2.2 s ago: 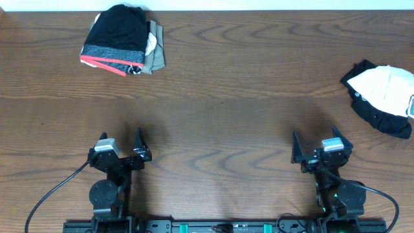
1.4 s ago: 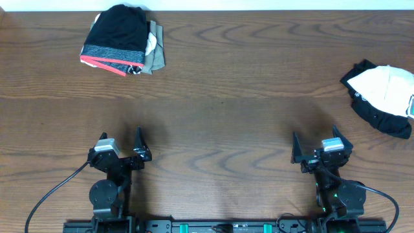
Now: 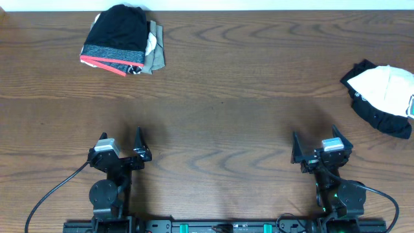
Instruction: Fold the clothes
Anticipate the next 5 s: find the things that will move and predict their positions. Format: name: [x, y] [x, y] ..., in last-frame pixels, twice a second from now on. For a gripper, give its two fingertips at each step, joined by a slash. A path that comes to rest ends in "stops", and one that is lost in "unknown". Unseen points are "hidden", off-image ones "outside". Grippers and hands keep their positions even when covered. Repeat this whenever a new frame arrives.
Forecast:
robot's right gripper: [294, 133]/[330, 126] [276, 142]/[308, 125] [273, 145]/[303, 125] [280, 140]/[312, 123] [304, 111]/[340, 111] [357, 86]/[393, 100] [391, 89]/outside outside outside outside outside

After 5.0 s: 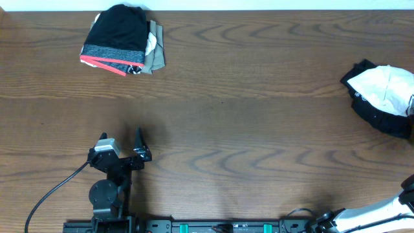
white T-shirt with green print: [390, 91] [390, 91] [390, 91] [390, 91] [390, 91] [390, 91] [390, 91] [390, 91] [390, 91] [390, 90] [364, 87]

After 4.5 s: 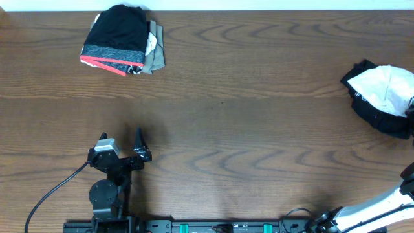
white T-shirt with green print: [390, 90] [364, 87] [338, 83] [300, 92] [243, 117] [243, 117] [243, 117] [243, 117] [242, 117] [237, 118] [232, 119]
robot's right gripper: outside outside [408, 60]/[408, 60] [304, 78]/[304, 78] [232, 102]/[252, 99] [277, 91]/[298, 93] [261, 108]/[280, 112] [255, 107]/[269, 111] [261, 104]/[261, 104] [212, 104]/[212, 104] [211, 120]/[237, 112]

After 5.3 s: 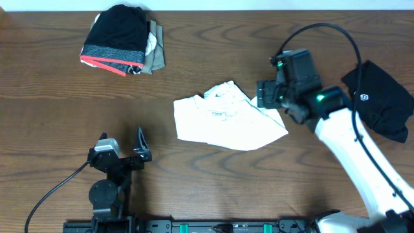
white T-shirt with green print: [229, 119] [229, 119] [229, 119] [229, 119] [229, 119] [229, 119] [223, 119] [220, 121] [218, 126] stops
robot's right gripper: [257, 91]/[282, 89] [243, 108]/[260, 102] [239, 119]/[253, 111] [241, 115]/[255, 104] [239, 119]/[252, 108] [238, 119]/[239, 118] [233, 125]/[233, 125] [210, 157]/[210, 157] [210, 162]/[211, 162] [243, 121]/[270, 121] [241, 105]/[267, 110]

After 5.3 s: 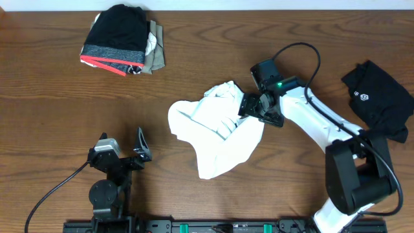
robot's left gripper: [108, 133]/[140, 128] [108, 133]/[140, 128] [108, 133]/[140, 128] [108, 133]/[140, 128] [108, 133]/[140, 128] [108, 133]/[140, 128] [108, 133]/[140, 128] [108, 133]/[140, 128] [127, 131]/[153, 130] [148, 148]/[172, 151] [139, 152]/[167, 155]
robot's right gripper: [243, 112]/[267, 120] [248, 109]/[268, 118] [253, 113]/[264, 118] [266, 123]/[266, 123] [283, 139]/[283, 139] [276, 162]/[277, 162] [281, 157]/[284, 157] [277, 154]/[281, 155] [262, 147]/[295, 154] [274, 138]/[307, 147] [277, 134]/[309, 143]

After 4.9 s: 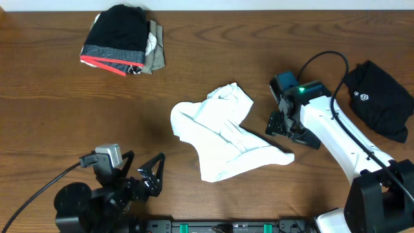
white T-shirt with green print: [224, 135] [224, 135] [224, 135] [224, 135] [224, 135] [224, 135] [224, 135] [224, 135] [224, 135] [211, 139] [200, 142]
robot's left gripper: [135, 151]/[164, 154] [143, 172]/[171, 172] [98, 129]/[134, 121] [114, 127]/[154, 122] [174, 156]/[208, 150] [193, 176]/[221, 165] [197, 183]/[225, 173] [204, 179]/[229, 171] [212, 178]/[214, 177] [179, 161]/[180, 161] [153, 160]/[154, 159]
robot's right gripper: [276, 133]/[309, 143] [277, 130]/[309, 139] [272, 128]/[303, 138] [271, 128]/[302, 136] [280, 120]/[310, 133] [284, 120]/[314, 133] [284, 121]/[314, 133] [284, 121]/[314, 134] [284, 122]/[314, 135] [280, 120]/[308, 133] [255, 118]/[283, 128]

